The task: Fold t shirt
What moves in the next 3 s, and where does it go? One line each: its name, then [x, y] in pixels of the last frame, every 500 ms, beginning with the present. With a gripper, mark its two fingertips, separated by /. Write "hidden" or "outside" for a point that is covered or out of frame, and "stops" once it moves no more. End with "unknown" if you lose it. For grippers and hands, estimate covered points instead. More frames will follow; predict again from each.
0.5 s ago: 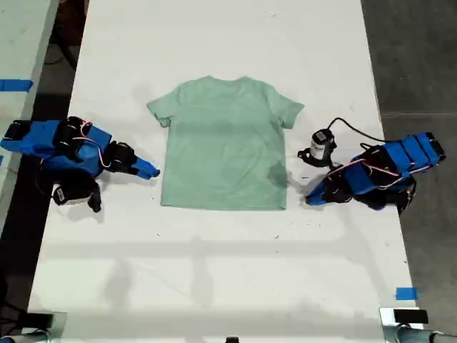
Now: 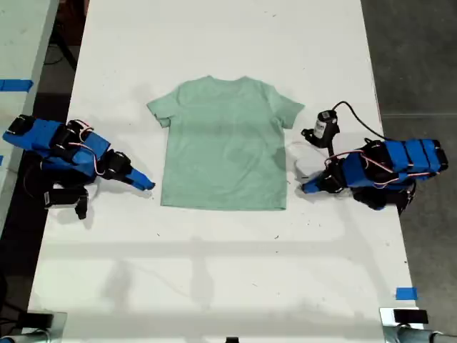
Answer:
robot's left gripper: [148, 189]/[151, 189] [151, 182]/[151, 182] [156, 175]/[156, 175] [156, 177]/[156, 176] [156, 178]/[156, 178] stops
robot's right gripper: [305, 188]/[305, 189] [303, 192]/[301, 192] [306, 136]/[284, 133] [298, 120]/[286, 116] [267, 97]/[266, 96] [239, 120]/[218, 121] [299, 142]/[283, 137]

